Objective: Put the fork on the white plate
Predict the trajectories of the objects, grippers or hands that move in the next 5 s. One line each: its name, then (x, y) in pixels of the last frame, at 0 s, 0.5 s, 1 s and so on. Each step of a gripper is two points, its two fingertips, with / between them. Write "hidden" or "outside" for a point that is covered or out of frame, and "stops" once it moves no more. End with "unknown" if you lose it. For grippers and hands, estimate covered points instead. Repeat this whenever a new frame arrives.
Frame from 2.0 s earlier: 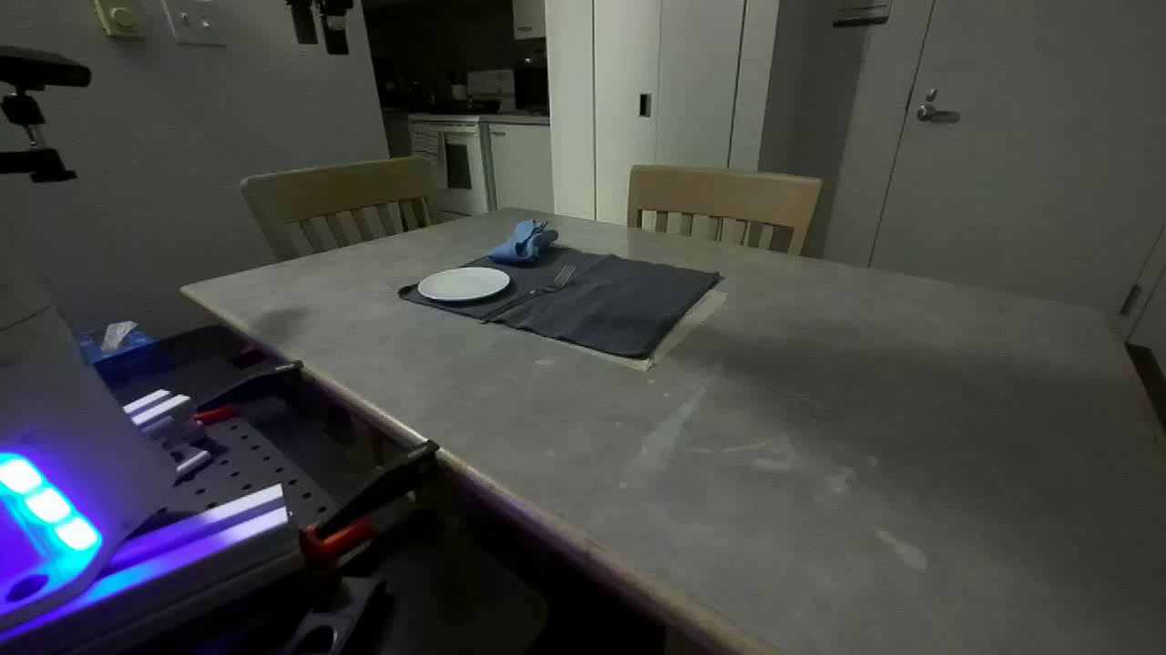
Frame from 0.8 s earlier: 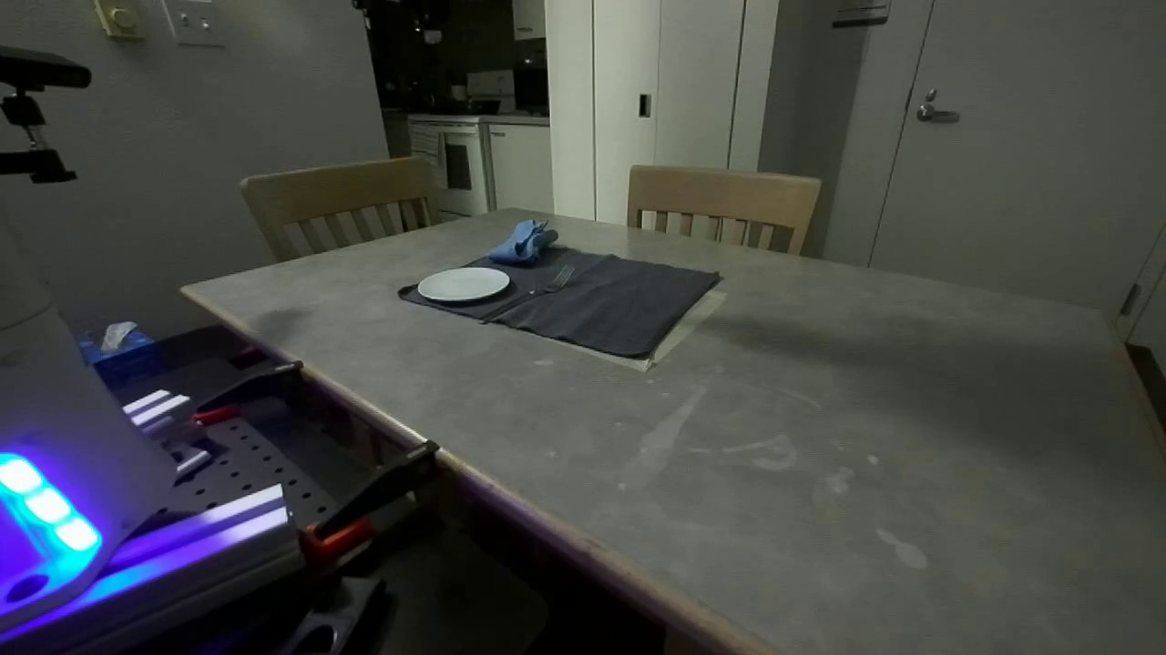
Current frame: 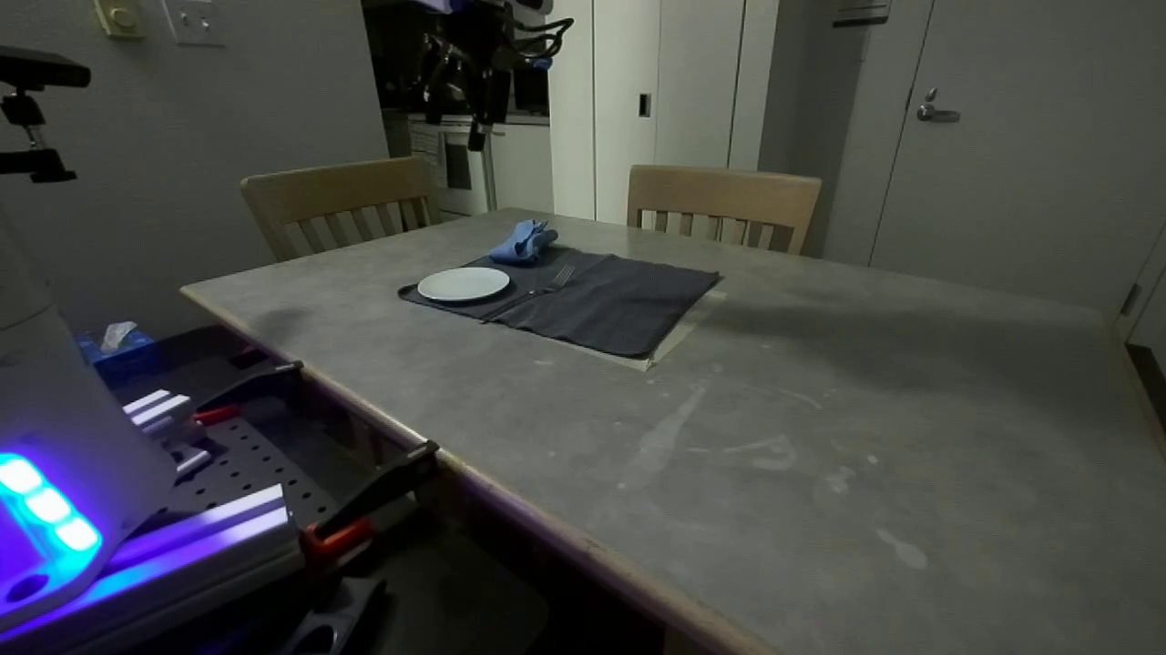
black robot gripper: (434, 124)/(475, 151) (438, 127)/(481, 154) (470, 156)/(510, 176) (488, 199)/(521, 221) (491, 222)/(522, 247) (484, 234)/(523, 256) (485, 251)/(534, 273) (488, 256)/(536, 275) (491, 266)/(538, 283) (493, 276)/(541, 293) (504, 287)/(532, 298)

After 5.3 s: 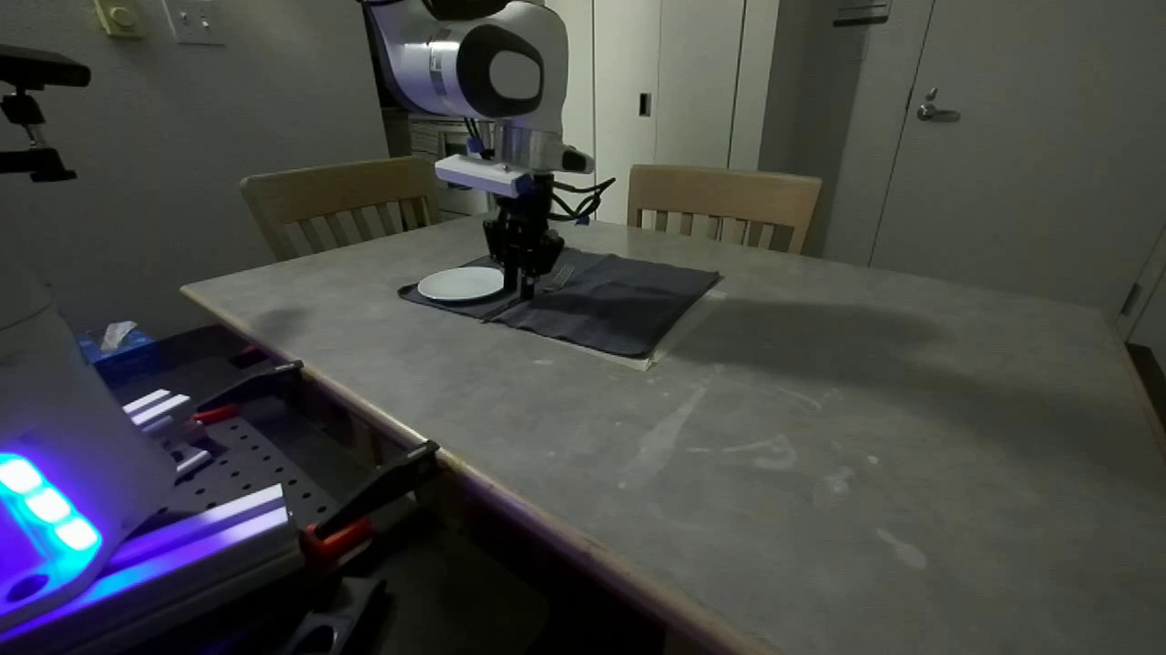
silver fork: (532, 293) (532, 293) (532, 293) (532, 293) (532, 293) (533, 293) (532, 287) (512, 282) (485, 270) (469, 268) (463, 273)
black robot gripper: (510, 293)/(527, 300) (510, 292)/(529, 298) (510, 293)/(533, 302) (519, 298)/(532, 302) (524, 298)/(532, 302) (528, 297)/(535, 301) (527, 289)/(534, 292) (509, 285)/(517, 288) (482, 273)/(489, 277) (465, 271)/(472, 274) (460, 275)/(467, 279)

